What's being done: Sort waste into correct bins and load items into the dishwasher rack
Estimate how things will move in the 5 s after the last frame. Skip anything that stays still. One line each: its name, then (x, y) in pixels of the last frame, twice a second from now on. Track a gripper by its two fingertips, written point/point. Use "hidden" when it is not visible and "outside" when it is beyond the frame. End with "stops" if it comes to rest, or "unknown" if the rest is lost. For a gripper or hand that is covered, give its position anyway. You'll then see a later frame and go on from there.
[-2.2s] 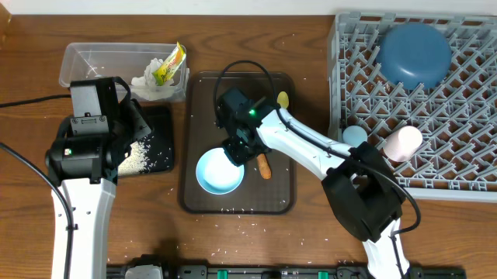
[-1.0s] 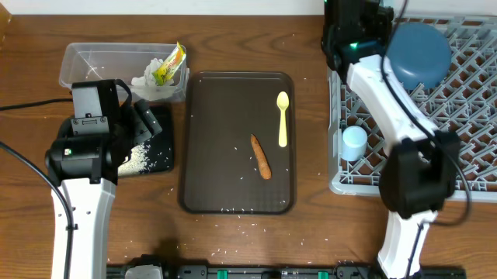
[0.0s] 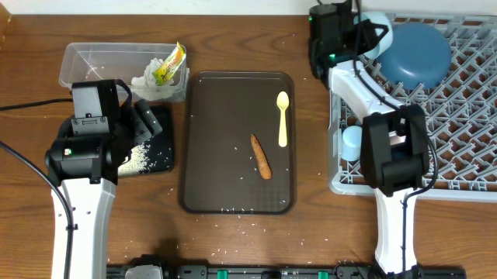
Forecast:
small light blue bowl: (374, 35) (361, 57) (361, 57) (361, 57) (361, 57) (361, 57) (361, 57) (361, 57) hidden hidden (361, 57)
yellow plastic spoon: (283, 119) (283, 119) (283, 119) (283, 119) (283, 119) (281, 120) (279, 123) (288, 121) (312, 112) (336, 104) (346, 100)
robot's right gripper: (384, 31)/(384, 30) (348, 47)/(365, 32) (314, 56)/(338, 34) (263, 106)/(279, 103) (265, 113)/(285, 112) (273, 115)/(285, 115) (277, 115)/(277, 115) (288, 110)/(288, 110) (356, 74)/(357, 74) (340, 75)/(359, 74) (330, 83)/(357, 82)

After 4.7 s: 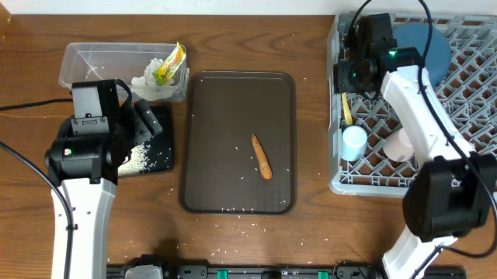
robot's left gripper: (110, 139)/(147, 116) (140, 118)/(176, 99) (224, 143)/(259, 136) (236, 147)/(267, 147) (237, 161)/(264, 165) (239, 165)/(266, 174) (247, 169)/(253, 172) (208, 141)/(215, 142) (128, 137)/(133, 133) (124, 159)/(140, 146) (104, 145)/(132, 120)
robot's right gripper: (333, 82)/(354, 81) (351, 78)/(384, 81) (367, 80)/(402, 85) (367, 82)/(402, 87) (368, 83)/(404, 88) (368, 84)/(404, 89) (368, 85)/(404, 90) (368, 85)/(404, 90) (369, 84)/(404, 90) (366, 84)/(407, 91) (396, 99)/(448, 107)

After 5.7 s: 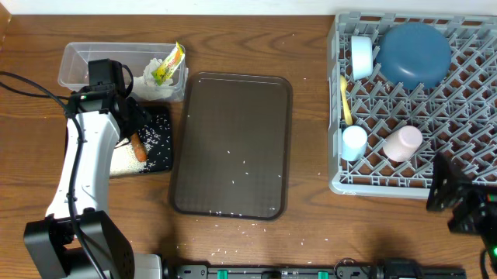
robot's left gripper: (104, 146)/(133, 121) (104, 146)/(133, 121) (104, 146)/(133, 121) (104, 146)/(133, 121) (104, 146)/(133, 121) (107, 122)/(138, 97) (121, 135)/(161, 125) (128, 161)/(166, 153) stops
robot's right gripper: (437, 149)/outside (389, 132)/(437, 134) (367, 156)/(408, 156) stops

